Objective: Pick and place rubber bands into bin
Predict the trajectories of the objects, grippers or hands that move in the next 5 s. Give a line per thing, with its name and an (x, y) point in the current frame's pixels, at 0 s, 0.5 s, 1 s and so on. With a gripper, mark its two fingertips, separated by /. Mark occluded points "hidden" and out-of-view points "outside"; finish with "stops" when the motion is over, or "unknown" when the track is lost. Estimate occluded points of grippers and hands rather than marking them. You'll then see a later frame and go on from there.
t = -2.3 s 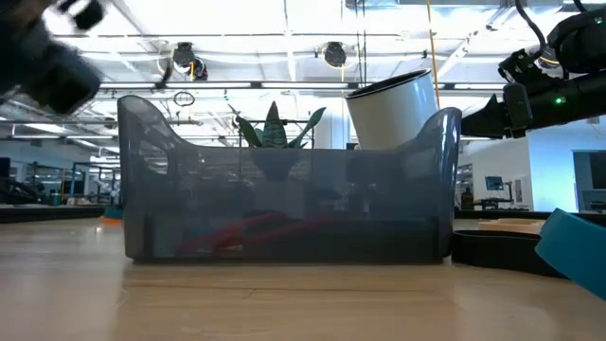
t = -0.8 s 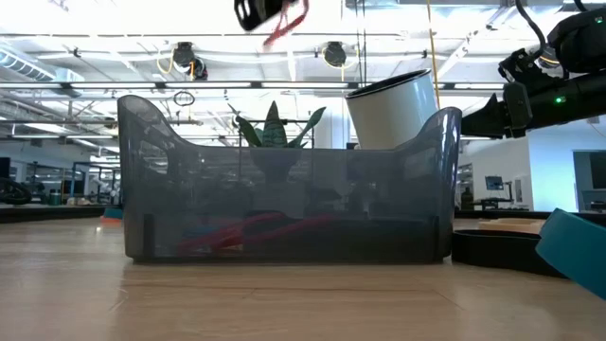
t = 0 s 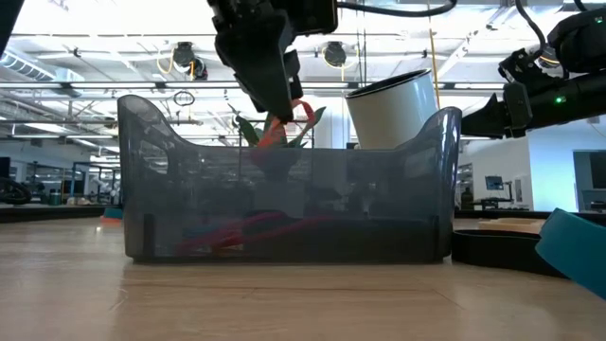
red rubber band: (284, 128) (254, 153) (273, 214) (270, 224) stops
robot's left gripper: (290, 120)/(289, 119) (254, 145)/(254, 144) (285, 154)/(284, 151) (303, 99)/(301, 91) outside outside outside outside outside outside outside

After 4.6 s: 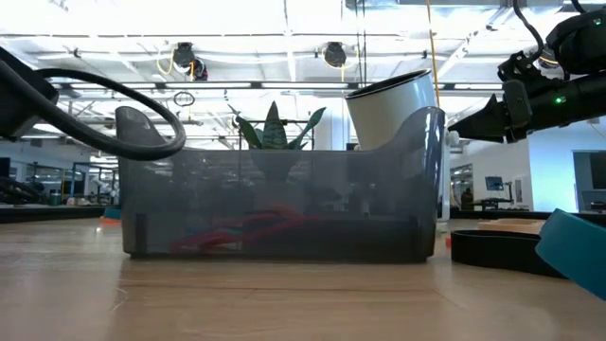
green rubber band: hidden hidden hidden hidden hidden hidden (282, 130) (271, 176) (269, 185) (273, 99) (285, 143)
robot's left gripper: outside outside outside outside outside outside (293, 141)/(293, 140) (287, 176)/(288, 175) (284, 180)/(288, 170) (287, 87)/(289, 43) (287, 60)/(287, 7)

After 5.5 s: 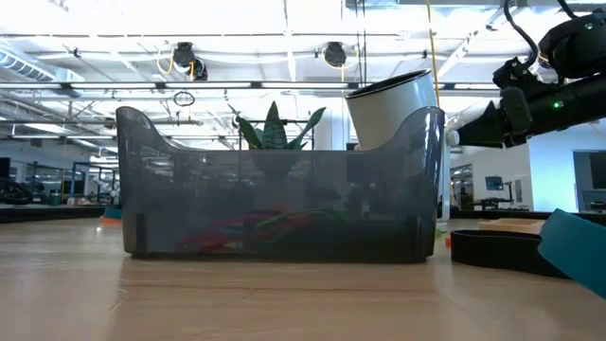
robot's left gripper: outside outside (137, 2)/outside (119, 15)/outside (116, 23)/outside (115, 25)/outside (119, 27)/outside (116, 46)/(74, 10) (116, 46)/(74, 9) (115, 52)/(73, 16) (115, 53)/(73, 17)
robot's right gripper: (452, 139)/(454, 141) (457, 130)/(453, 135) (457, 130)/(453, 135) (451, 95)/(448, 101) (450, 3)/(441, 9) outside (530, 28)/(489, 32) (567, 155)/(517, 149) (564, 171)/(512, 163) (562, 174)/(511, 166) (564, 218)/(524, 207)

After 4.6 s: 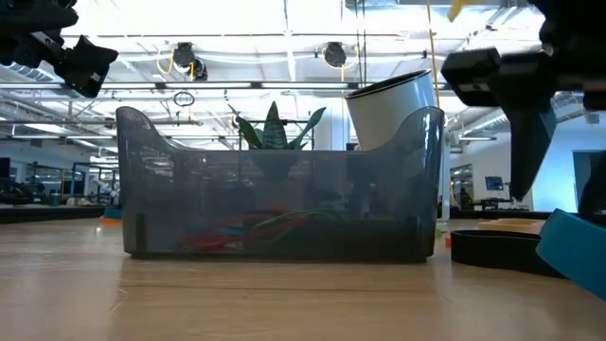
wide teal rubber band: (580, 253) (580, 253) (568, 161) hidden hidden hidden (282, 51) (244, 160) (246, 180) (254, 220) (254, 220)
robot's left gripper: (115, 53)/(73, 17) (115, 53)/(73, 17) (114, 55)/(73, 19) (114, 55)/(73, 19) (115, 54)/(72, 20) (115, 55)/(72, 21) (113, 62)/(71, 28) (112, 67)/(70, 33) (110, 72)/(69, 41) stops
robot's right gripper: (565, 188)/(514, 178) (556, 215)/(530, 208) (517, 152)/(516, 152) outside outside outside (280, 14)/(280, 14) (285, 106)/(285, 106) (289, 124)/(289, 123) (291, 121)/(289, 120) outside

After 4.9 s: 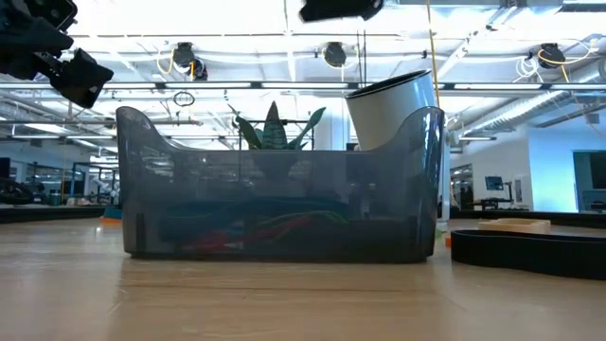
wide black rubber band: (535, 254) (535, 254) (535, 254) (535, 254) (535, 254) (537, 253) (542, 254) (522, 210) (460, 97) hidden hidden
robot's right gripper: (318, 9)/(315, 22) outside (499, 19)/(465, 45) (488, 136)/(464, 148) (473, 109)/(451, 116) (497, 204)/(471, 201) (499, 231)/(480, 227) (497, 226)/(496, 226) (435, 30)/(434, 30) outside outside

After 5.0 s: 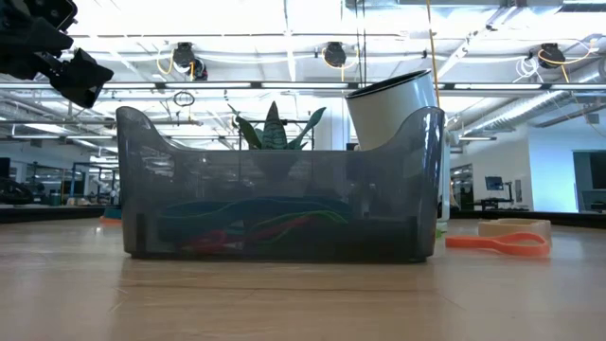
wide black rubber band: hidden (299, 121) (296, 164) (292, 185) (292, 200) stops
orange rubber band: (498, 243) (498, 243) (498, 243) (498, 243) (498, 243) (498, 243) (498, 243) (498, 243) (498, 243) (497, 233) (493, 178)
robot's right gripper: outside (283, 20)/(283, 20) (279, 130)/(279, 130) (279, 143)/(279, 143) (298, 81)/(296, 88) outside (477, 79)/(460, 93) (489, 179)/(476, 183) (487, 203)/(473, 204) (494, 239)/(490, 238) (501, 209)/(501, 209)

